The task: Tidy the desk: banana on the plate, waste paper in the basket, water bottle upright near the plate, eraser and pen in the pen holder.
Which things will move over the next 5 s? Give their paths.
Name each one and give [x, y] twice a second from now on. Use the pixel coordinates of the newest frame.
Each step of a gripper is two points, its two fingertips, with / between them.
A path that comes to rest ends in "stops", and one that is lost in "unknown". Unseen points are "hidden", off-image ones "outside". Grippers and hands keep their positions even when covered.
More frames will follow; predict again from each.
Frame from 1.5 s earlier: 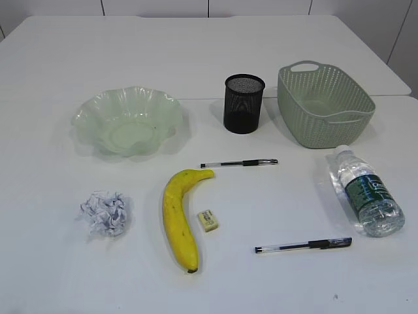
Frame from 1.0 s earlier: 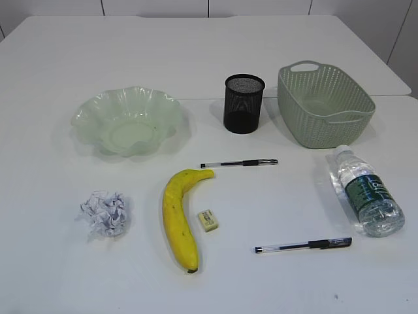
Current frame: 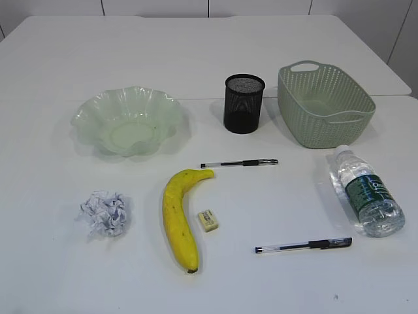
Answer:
robot's left gripper: outside outside outside outside outside outside outside outside [75, 61]/[110, 69] [135, 84]/[167, 96] [145, 120]/[174, 132]

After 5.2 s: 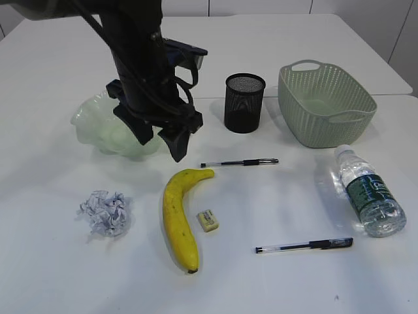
yellow banana: [178, 217] [178, 217] [177, 217] [177, 218] [176, 219] [172, 217] [168, 216] [184, 188] [212, 139] [196, 106] [172, 77]
robot's left gripper: [150, 142]/[178, 154] [154, 164]/[181, 176] [160, 182]/[186, 193] [160, 189]/[186, 200] [160, 198]/[185, 209] [165, 199]/[181, 207] [167, 200]/[179, 206] [183, 177]/[195, 182] [207, 128]/[220, 131] [211, 77]/[224, 80] [172, 48]/[185, 51]

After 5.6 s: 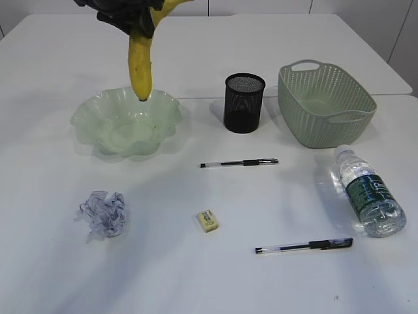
yellow banana: [144, 43] [117, 47] [118, 60] [118, 72] [119, 84] [118, 96] [118, 102] [118, 102] [119, 104] [121, 106] [124, 110]
robot's left gripper: [132, 30]/[145, 30] [105, 35]/[118, 35] [106, 54]/[119, 53] [109, 66]/[121, 64] [109, 78]/[121, 77] [110, 90]/[122, 88] [110, 95]/[122, 93] [110, 95]/[122, 93] [111, 99]/[124, 97] stops

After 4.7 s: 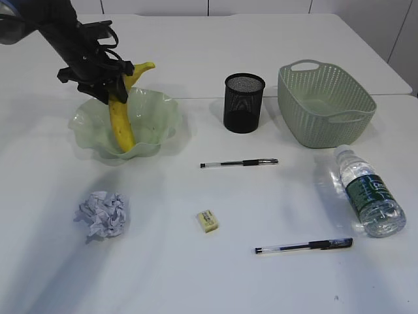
robot's left gripper: [111, 99]/[124, 97] [111, 98]/[125, 96] [111, 101]/[125, 99] [95, 73]/[111, 70] [83, 38]/[101, 35] [66, 23]/[85, 20] [52, 5]/[74, 1] [34, 41]/[57, 40] [57, 90]/[82, 92] [49, 137]/[80, 141] [55, 159]/[85, 163]

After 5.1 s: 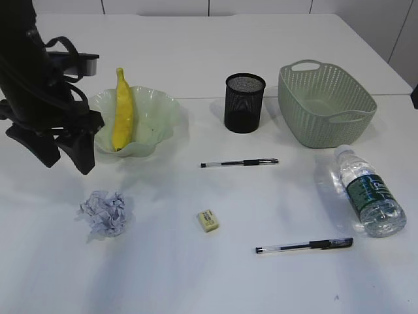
crumpled paper ball: [104, 213] [104, 213] [104, 213] [104, 213] [104, 214] [104, 216] [102, 218] [102, 219] [101, 219] [100, 220] [95, 219]
robot's left gripper: [57, 162]/[87, 167] [70, 179]/[99, 184] [77, 194]/[105, 200] [79, 200]/[106, 207] [86, 201]/[112, 207] [86, 207]/[112, 212] [84, 210]/[107, 216] [88, 212]/[102, 215] [88, 212]/[100, 215] [91, 212]/[93, 213] [89, 212]/[89, 212]

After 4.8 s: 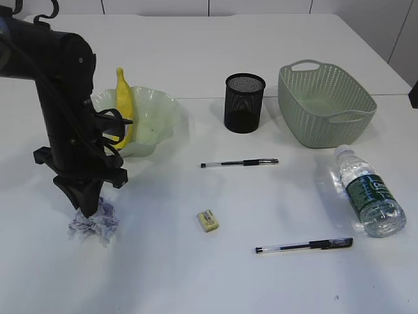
crumpled paper ball: [95, 219] [95, 218] [113, 188] [139, 171] [176, 150] [202, 127] [219, 94] [225, 68] [229, 48] [236, 38] [242, 29]
robot's left gripper: [89, 212]/[89, 212] [89, 212]/[89, 212] [106, 180]/[107, 180] [129, 164]/[129, 164] [168, 139]/[168, 139] [190, 119]/[190, 119] [207, 85]/[207, 85] [210, 51]/[211, 51] [210, 41]/[210, 41] [210, 41]/[210, 41] [223, 21]/[223, 21]
robot's right gripper: [415, 102]/outside [415, 102]/outside [415, 102]/outside [415, 102]/outside [415, 102]/outside [415, 102]/outside [410, 100]/outside [394, 93]/[417, 101] [356, 76]/[375, 88] [313, 39]/[325, 57] outside/[310, 19]

